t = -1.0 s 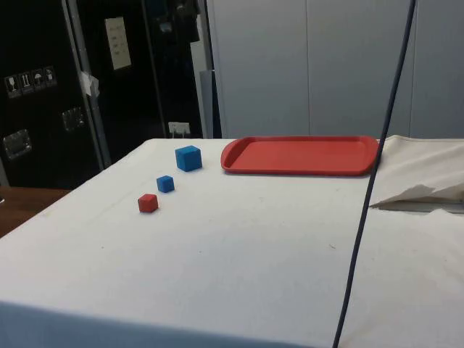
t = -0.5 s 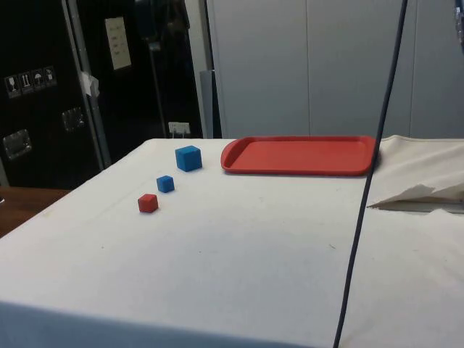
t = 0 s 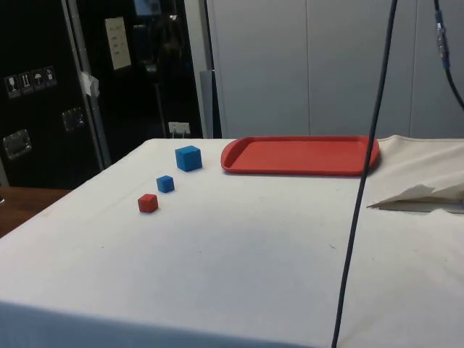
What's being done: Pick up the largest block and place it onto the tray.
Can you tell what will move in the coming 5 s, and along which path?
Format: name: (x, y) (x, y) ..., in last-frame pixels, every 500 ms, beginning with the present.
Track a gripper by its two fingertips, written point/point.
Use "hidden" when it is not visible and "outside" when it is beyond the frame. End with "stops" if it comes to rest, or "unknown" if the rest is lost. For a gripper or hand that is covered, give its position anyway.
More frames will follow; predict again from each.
large blue cube: (188, 158) (188, 158) (188, 158) (188, 158) (188, 158) (188, 158) (188, 158) (189, 158) (190, 154) (189, 145) (191, 132)
black robot gripper: (154, 83)/(175, 59) (159, 100)/(178, 78) (163, 117)/(181, 96) (165, 133)/(183, 113) (167, 142)/(185, 124) (168, 150)/(189, 131) (171, 155)/(194, 137) (177, 161)/(197, 145) (179, 160)/(196, 145) (179, 151)/(197, 137) (181, 138)/(199, 125)

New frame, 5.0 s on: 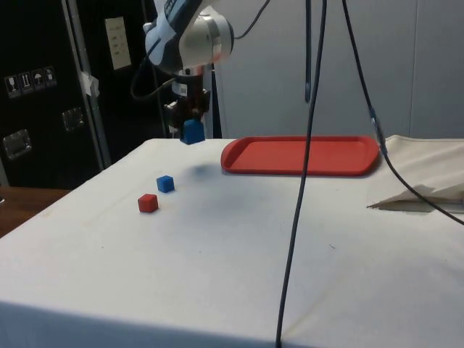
large blue cube: (191, 132) (202, 123) (214, 118) (228, 118) (245, 121) (263, 124) (281, 129) (291, 132) (291, 139) (290, 147) (290, 147)
black robot gripper: (181, 138)/(199, 125) (190, 128)/(210, 116) (201, 123)/(221, 111) (215, 123)/(235, 111) (232, 126)/(251, 113) (250, 131)/(267, 117) (269, 137)/(284, 122) (279, 139)/(294, 125) (279, 143)/(294, 130) (276, 142)/(294, 131) (271, 132)/(289, 122)

